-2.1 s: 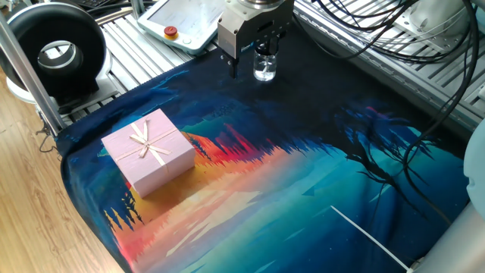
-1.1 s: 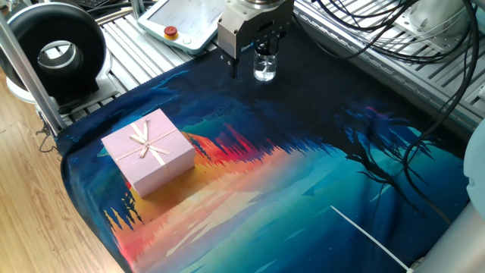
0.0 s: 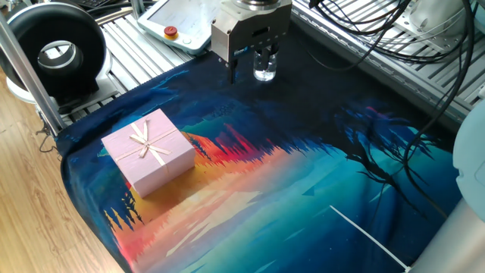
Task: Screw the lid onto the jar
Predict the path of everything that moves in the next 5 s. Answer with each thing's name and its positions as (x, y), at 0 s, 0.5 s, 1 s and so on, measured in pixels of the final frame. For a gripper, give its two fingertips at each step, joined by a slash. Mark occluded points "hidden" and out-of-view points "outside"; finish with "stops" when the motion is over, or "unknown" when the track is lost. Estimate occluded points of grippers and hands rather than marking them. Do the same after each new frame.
gripper: (250, 77)/(252, 75) (250, 77)/(252, 76) (249, 76)/(252, 74) (252, 71)/(254, 70) (252, 67)/(254, 65) (248, 61)/(250, 60) (248, 53)/(250, 51) (257, 51)/(259, 49) (259, 45)/(261, 43) (250, 46)/(252, 44) (247, 37)/(249, 36)

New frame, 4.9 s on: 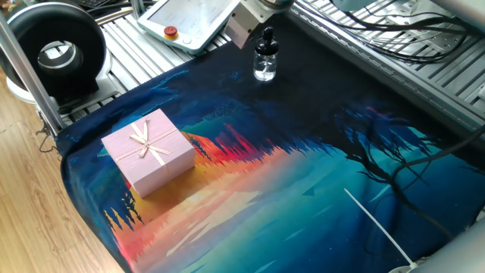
gripper: (245, 41)/(247, 39) (257, 29)/(259, 27) (280, 6)/(282, 5) outside outside (256, 5)/(258, 3) (249, 40)/(251, 38) (240, 72)/(242, 70) (264, 75)/(266, 73) (273, 70)/(275, 69) (275, 68)/(277, 66)

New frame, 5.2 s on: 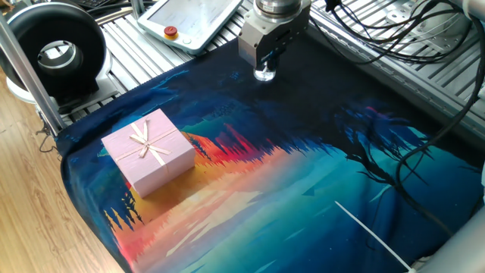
gripper: (276, 68)/(278, 66) (277, 69)/(279, 67) (262, 65)/(264, 64) (253, 53)/(255, 52) (250, 49)/(253, 48) (246, 40)/(248, 39) (243, 23)/(245, 22) (241, 19)/(243, 18) (247, 25)/(249, 24) (238, 19)/(240, 18) (208, 1)/(210, 0)

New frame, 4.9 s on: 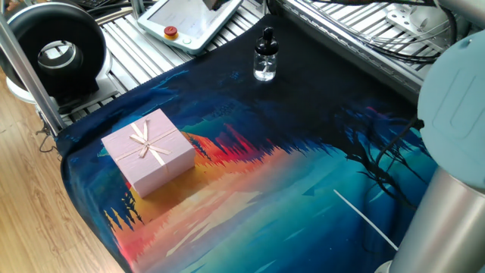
gripper: (214, 5)/(216, 4) outside (217, 21)/(219, 19) (221, 36)/(223, 34) (230, 39)/(232, 38) (237, 45)/(239, 44) (240, 52)/(242, 50) (237, 50)/(239, 49) (240, 64)/(242, 63) (248, 63)/(250, 62) (268, 52)/(270, 51)

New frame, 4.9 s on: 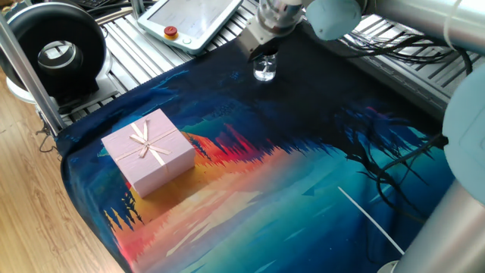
gripper: (261, 57)/(263, 56) (273, 48)/(275, 46) (273, 48)/(279, 44) (271, 45)/(282, 39) (268, 40)/(287, 30) (270, 37)/(282, 30) (269, 38)/(281, 32) (267, 37)/(279, 32) (263, 35)/(274, 30) stops

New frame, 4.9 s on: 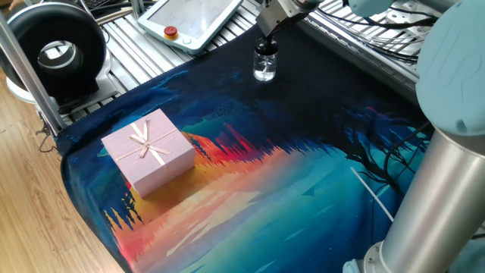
gripper: (265, 33)/(271, 31) (267, 32)/(273, 30) (275, 30)/(277, 29) (276, 28)/(278, 28) (267, 28)/(274, 26) (264, 33)/(277, 29) (263, 36)/(277, 32) (263, 38)/(275, 32) (265, 42)/(275, 34) (269, 46)/(277, 36) (270, 45)/(276, 35)

